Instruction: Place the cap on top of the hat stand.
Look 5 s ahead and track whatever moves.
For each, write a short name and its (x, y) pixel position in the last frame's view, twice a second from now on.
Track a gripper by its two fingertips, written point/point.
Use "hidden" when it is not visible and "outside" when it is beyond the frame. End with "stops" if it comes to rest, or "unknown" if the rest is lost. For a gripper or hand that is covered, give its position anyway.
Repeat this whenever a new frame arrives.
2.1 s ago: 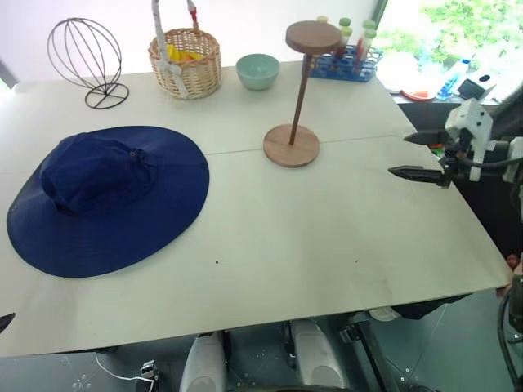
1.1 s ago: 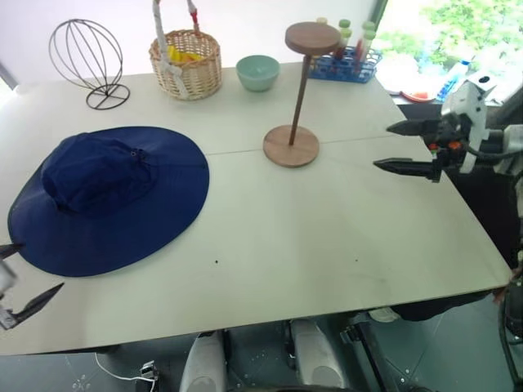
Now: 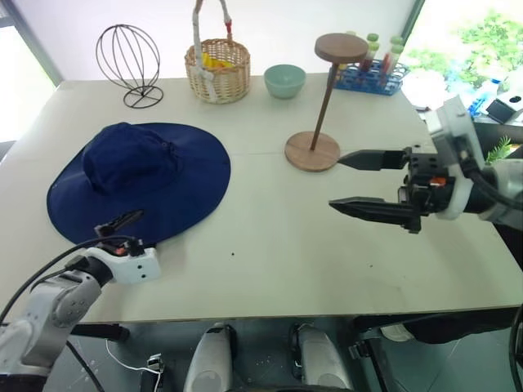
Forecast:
navy blue wide-brim hat: (137, 183) (132, 170) (133, 136) (147, 82) (196, 34) (227, 31) (208, 31) (212, 47) (231, 51) (278, 49) (350, 29)
left gripper: (144, 211)/(155, 245) (127, 192)/(133, 212) (116, 156)/(118, 162) (107, 81)/(111, 86) (137, 0)/(142, 0) (183, 0)/(187, 0) (172, 0)/(176, 0) (175, 0)/(179, 5) (185, 0)/(189, 0) (254, 0)/(258, 0) (290, 0)/(293, 0)
right gripper: (337, 161)/(328, 203) (340, 155)/(330, 196) (352, 146)/(340, 186) (374, 128)/(357, 169) (391, 118)/(369, 158) (400, 112)/(375, 154) (409, 114)/(380, 156) (407, 114)/(378, 156) (403, 118)/(374, 158) (404, 120)/(374, 159) (414, 118)/(381, 155)

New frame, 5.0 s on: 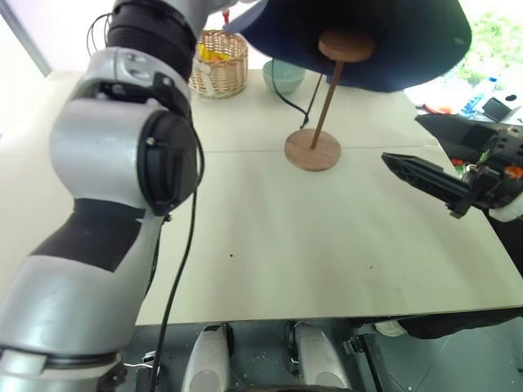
navy blue wide-brim hat: (350, 29) (341, 78) (329, 104) (313, 116) (316, 135) (346, 97) (328, 112) (328, 112) (323, 110) (320, 106) (312, 102)
left gripper: (290, 0)/(293, 0) (263, 47)/(264, 53) (265, 96)/(265, 100) (250, 141)/(249, 145) (253, 149)/(251, 153) (234, 100)/(241, 144) (214, 95)/(229, 141) (197, 69)/(220, 118) (217, 97)/(216, 137) (217, 95)/(213, 131) (179, 74)/(188, 113)
right gripper: (414, 118)/(381, 155) (438, 105)/(400, 140) (476, 109)/(439, 140) (475, 109)/(438, 139) (463, 108)/(427, 140) (456, 109)/(423, 139) (445, 105)/(414, 136) (446, 105)/(416, 136) (367, 170)/(343, 214) (314, 123)/(288, 167) (288, 114)/(270, 155)

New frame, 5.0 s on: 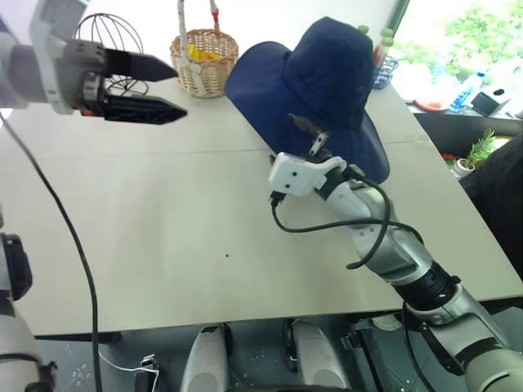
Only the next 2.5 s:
navy blue wide-brim hat: (312, 102) (317, 107) (323, 111) (327, 112) (324, 114) (320, 113)
left gripper: (179, 74)/(188, 113) (157, 66)/(172, 102) (150, 61)/(167, 97) (150, 61)/(167, 97) (149, 69)/(165, 104) (136, 83)/(151, 117)
right gripper: (288, 114)/(270, 155) (286, 140)/(277, 163) (290, 166)/(288, 175) (302, 163)/(296, 180) (362, 140)/(348, 171) (483, 107)/(468, 134)

